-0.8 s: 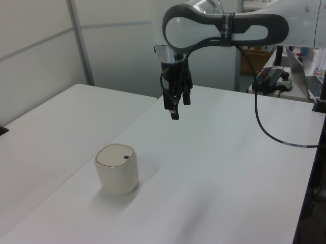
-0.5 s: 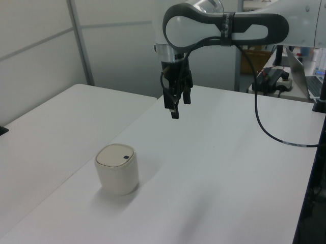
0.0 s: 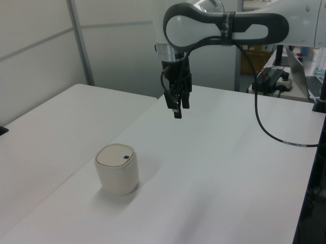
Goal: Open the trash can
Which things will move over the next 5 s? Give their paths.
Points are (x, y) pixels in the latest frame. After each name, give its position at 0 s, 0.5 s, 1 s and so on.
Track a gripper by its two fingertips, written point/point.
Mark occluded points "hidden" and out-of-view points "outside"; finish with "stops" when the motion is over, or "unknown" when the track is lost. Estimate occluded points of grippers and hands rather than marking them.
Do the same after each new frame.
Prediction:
gripper: (186, 108)/(179, 117) (184, 113)/(183, 114) (179, 112)/(178, 112) (147, 125)/(147, 125) (128, 132)/(128, 132) (123, 146)/(123, 146) (122, 157)/(122, 157) (120, 153)/(119, 153) (118, 122)/(118, 122) (157, 100)/(157, 100) (186, 102)/(185, 103)

